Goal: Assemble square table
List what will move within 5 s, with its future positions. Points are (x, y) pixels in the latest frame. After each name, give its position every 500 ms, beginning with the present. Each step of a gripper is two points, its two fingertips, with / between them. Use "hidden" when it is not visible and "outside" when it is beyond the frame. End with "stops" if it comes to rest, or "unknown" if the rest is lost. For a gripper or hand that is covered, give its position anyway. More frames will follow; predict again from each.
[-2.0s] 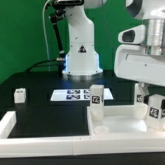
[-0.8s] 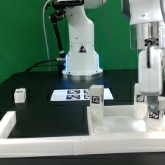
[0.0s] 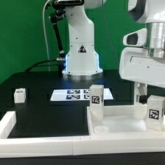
gripper: (146, 103)/outside (150, 106)/outside (154, 107)/(163, 111) (162, 109)/(161, 112) (163, 109)/(160, 113) (154, 109)/outside (143, 111)/outside (148, 112)/(160, 114) (148, 111)/(151, 115) (154, 111)/(150, 115) (154, 110)/(148, 117)

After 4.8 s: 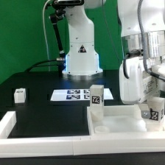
white table leg: (155, 114) (155, 114) (155, 114) (156, 114) (155, 114) (153, 114) (147, 114) (145, 114) stops
white square tabletop: (125, 121) (125, 121) (125, 121) (125, 121) (125, 121) (124, 121) (120, 120) (119, 120) stops
gripper: (154, 111)/(149, 116) (158, 107)/(164, 115) (149, 108)/outside (148, 109)/outside (153, 110)/(164, 113) (155, 111)/(161, 115) (154, 112)/(154, 116) (151, 110)/(148, 118) (142, 88)/(137, 95) (140, 90)/(135, 96) (113, 78)/(111, 80)

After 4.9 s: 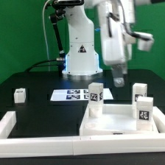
gripper: (120, 80)/(117, 83) (113, 78)/(111, 81) (88, 76)/(94, 77) (65, 78)/(81, 78) (45, 80)/(68, 79) (25, 85)/(48, 85) (18, 90)/(41, 88) (9, 93)/(30, 90) (5, 91)/(26, 88) (6, 92)/(27, 89) (11, 95)/(31, 93)

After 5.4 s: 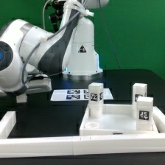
white table leg: (22, 95) (23, 94) (24, 84) (29, 76) (36, 72) (43, 67) (59, 71) (70, 74) (73, 75) (91, 80) (91, 84)
gripper: (17, 95)/(26, 94) (17, 94)/(25, 93) (24, 76)/(33, 74) (18, 79)/(28, 78) (40, 67)/(51, 67) (38, 64)/(51, 64) (53, 66)/(67, 67) (67, 71)/(80, 72) (59, 73)/(72, 74) (92, 75)/(107, 74) (80, 77)/(94, 77)

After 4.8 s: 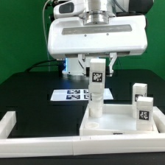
white table leg: (145, 114) (145, 114) (145, 114) (145, 114) (144, 114) (144, 114) (144, 114) (144, 114) (144, 114) (144, 114) (149, 113)
white table leg: (97, 80) (81, 89) (91, 98) (92, 106) (92, 110) (92, 111) (92, 111) (92, 111) (92, 111) (93, 111) (95, 112)
white square tabletop: (119, 120) (119, 120) (119, 120) (119, 120) (118, 120) (118, 120) (118, 120) (118, 120) (118, 120) (118, 120) (122, 120)
gripper: (91, 76)/(105, 75) (74, 85)/(88, 85) (85, 95)/(98, 95) (86, 103)/(99, 102) (86, 106)/(99, 106) (78, 107)/(106, 105) (77, 107)/(107, 105) (84, 108)/(113, 105) (79, 106)/(109, 102) (82, 108)/(106, 104) (89, 106)/(100, 106)

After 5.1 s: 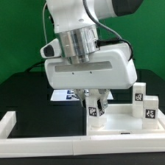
white table leg: (96, 112) (98, 113) (100, 114) stops
white table leg: (96, 99) (94, 100) (92, 101) stops
white table leg: (139, 99) (137, 99) (134, 99) stops
gripper: (89, 107)/(100, 108) (98, 107)/(101, 111) (96, 108)/(110, 110) (92, 109)/(119, 109) (88, 110)/(118, 107) (94, 109)/(107, 109) (101, 108)/(106, 111) (102, 107)/(107, 111) (92, 108)/(117, 110) (85, 111)/(117, 108) (92, 110)/(105, 110)

